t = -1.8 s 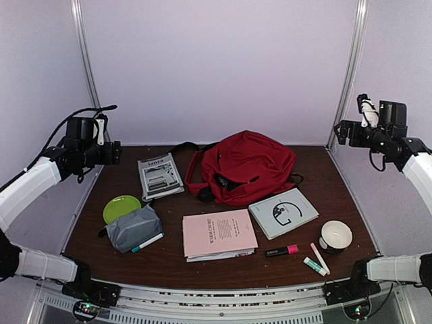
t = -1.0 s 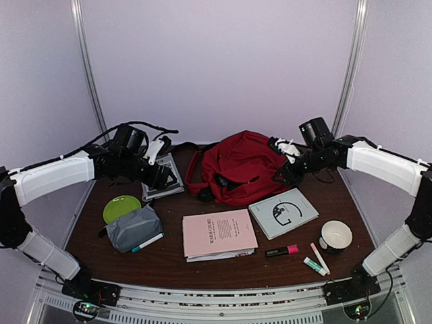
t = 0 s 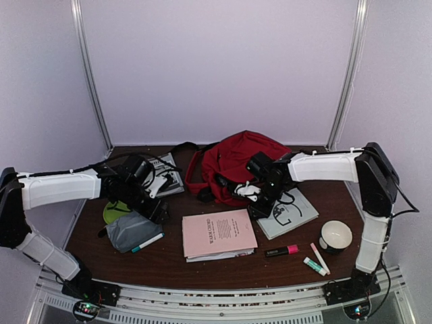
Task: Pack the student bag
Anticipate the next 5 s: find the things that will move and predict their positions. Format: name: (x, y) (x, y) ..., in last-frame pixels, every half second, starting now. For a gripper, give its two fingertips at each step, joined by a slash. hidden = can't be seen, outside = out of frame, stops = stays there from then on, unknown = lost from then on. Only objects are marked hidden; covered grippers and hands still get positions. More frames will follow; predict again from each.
thick pink book with flower cover: (219, 235) (219, 235) (219, 235) (219, 235) (219, 235) (219, 235) (240, 230) (263, 227) (273, 225) stops
pale grey book with letter G: (283, 213) (284, 213) (284, 213) (285, 213) (302, 204) (312, 195) stops
left gripper: (165, 218)/(167, 215) (167, 217)/(169, 214) (167, 217)/(169, 214) (167, 217)/(169, 213) (170, 221)/(172, 218) (175, 234)/(177, 231) (203, 234)/(205, 232) (235, 226)/(237, 223) (230, 220)/(232, 217) (196, 215)/(198, 212) (169, 205)/(171, 202)
right gripper: (251, 217)/(249, 215) (265, 216)/(263, 213) (264, 223)/(262, 220) (259, 232)/(257, 229) (283, 219)/(281, 216) (303, 210)/(301, 208) (308, 201)/(306, 198) (309, 202)/(307, 199) (287, 198)/(285, 195) (247, 189)/(244, 186) (222, 184)/(218, 180)

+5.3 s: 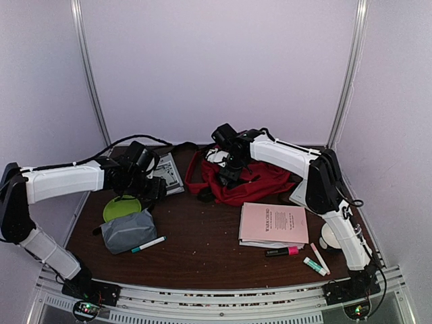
red backpack: (244, 171) (237, 174) (222, 182) (229, 190) (236, 187) (234, 185) (225, 183) (215, 188) (212, 191) (212, 195) (212, 195)
thick pink book with flower cover: (273, 225) (274, 226) (275, 228) (278, 230) (281, 234) stops
black-and-white magazine: (160, 177) (158, 177) (151, 176) stops
white and green glue stick: (315, 266) (315, 266) (315, 266) (315, 267) (313, 272) stops
left gripper: (163, 192)/(165, 190) (156, 187)/(158, 185) (154, 189)/(152, 186) (176, 187)/(175, 181) (208, 180)/(206, 173) (215, 156)/(213, 152) (207, 135)/(207, 132) (198, 136)/(198, 133) (193, 140)/(193, 137) (200, 149)/(200, 146) (201, 147)/(201, 144)
right gripper: (225, 185)/(221, 182) (214, 174)/(212, 171) (210, 165)/(208, 163) (236, 177)/(235, 174) (242, 161)/(241, 158) (246, 163)/(245, 160) (245, 181)/(244, 178) (232, 208)/(230, 205) (237, 206)/(235, 203) (227, 231)/(224, 229) (203, 230)/(201, 227)

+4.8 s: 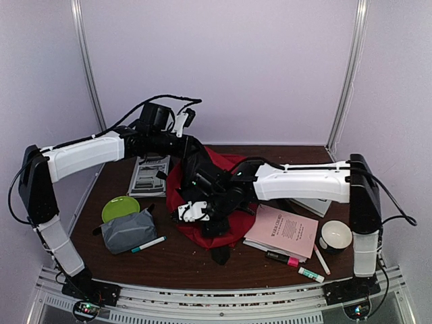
left gripper: (199, 146)/(199, 144) (203, 147)/(203, 144) (202, 148)/(202, 145) (202, 150)/(202, 148) (200, 150)/(200, 147) (204, 130)/(204, 127) (202, 134)/(202, 131) (200, 140)/(200, 137) (197, 148)/(197, 145) stops
right gripper: (206, 236)/(203, 233) (200, 222)/(197, 219) (199, 226)/(197, 224) (200, 230)/(198, 228) (197, 237)/(195, 234) (200, 218)/(198, 216) (252, 203)/(250, 200) (296, 205)/(294, 202) (300, 237)/(299, 234) (294, 253)/(293, 248) (292, 254)/(292, 246)

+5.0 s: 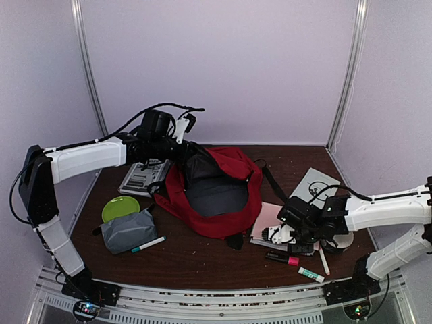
thick pink book with flower cover: (286, 229) (286, 217) (292, 197) (282, 181) (258, 144) (243, 112) (237, 99) (237, 113) (237, 130) (237, 137) (237, 129)
left gripper: (196, 151)/(196, 148) (196, 150)/(196, 147) (196, 150)/(196, 147) (198, 155)/(198, 152) (198, 141)/(196, 138) (215, 134)/(211, 131) (225, 129)/(221, 128) (225, 131)/(222, 130) (224, 143)/(221, 142) (223, 150)/(221, 150) (223, 154)/(220, 153)
right gripper: (292, 254)/(292, 246) (292, 240)/(292, 234) (297, 210)/(297, 204) (294, 180)/(296, 176) (278, 140)/(281, 138) (270, 110)/(273, 109) (268, 96)/(272, 97) (271, 103)/(275, 105) (267, 118)/(271, 118) (257, 118)/(263, 119) (255, 108)/(260, 110)

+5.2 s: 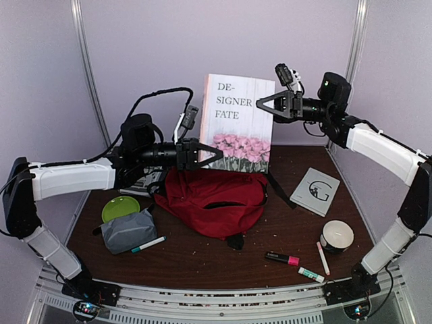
red backpack: (213, 194) (213, 194) (213, 194) (213, 194) (213, 194) (214, 193) (218, 188) (219, 184) (218, 186) (216, 191) (217, 194)
thick pink book with flower cover: (237, 124) (215, 132) (175, 142) (161, 167) (160, 171) (161, 175) (174, 189) (207, 211) (222, 206) (210, 198) (209, 193)
left gripper: (223, 155)/(220, 153) (202, 159)/(199, 158) (162, 169)/(160, 167) (149, 190)/(147, 189) (148, 194)/(147, 193) (148, 198)/(147, 197) (155, 212)/(154, 211) (184, 228)/(183, 227) (208, 218)/(206, 220) (199, 209)/(197, 212) (199, 202)/(198, 205)
right gripper: (256, 103)/(261, 105) (256, 136)/(260, 134) (230, 199)/(234, 192) (220, 205)/(222, 201) (220, 198)/(221, 195) (220, 185)/(220, 182) (220, 135)/(220, 132) (219, 126)/(218, 123) (221, 132)/(220, 130) (228, 143)/(227, 141) (225, 143)/(225, 140)

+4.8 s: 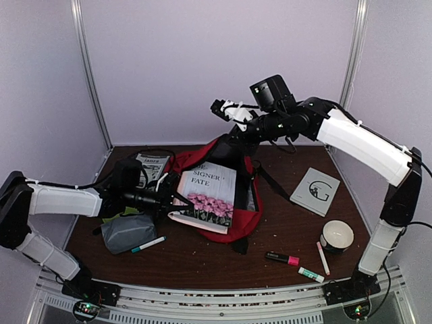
red backpack: (215, 190) (220, 199) (221, 203) (223, 204) (224, 205) (225, 205) (225, 205) (226, 207) stops
thick pink book with flower cover: (205, 196) (215, 189) (221, 195) (220, 198) (220, 198) (220, 197) (223, 189) (225, 188) (225, 190) hidden hidden
left gripper: (194, 206)/(192, 209) (208, 195)/(206, 199) (217, 189)/(206, 198) (200, 185)/(194, 193) (181, 225)/(183, 222) (197, 230)/(199, 227) (214, 213)/(216, 210) (202, 219)/(204, 216) (168, 218)/(170, 214) (192, 178)/(191, 174) (237, 132)/(234, 130)
right gripper: (229, 140)/(228, 137) (220, 148)/(219, 145) (218, 156)/(217, 153) (223, 159)/(223, 156) (224, 159)/(223, 156) (224, 159)/(224, 156) (225, 161)/(224, 158) (228, 166)/(228, 163) (230, 191)/(229, 188) (241, 219)/(240, 213) (291, 190)/(291, 186)

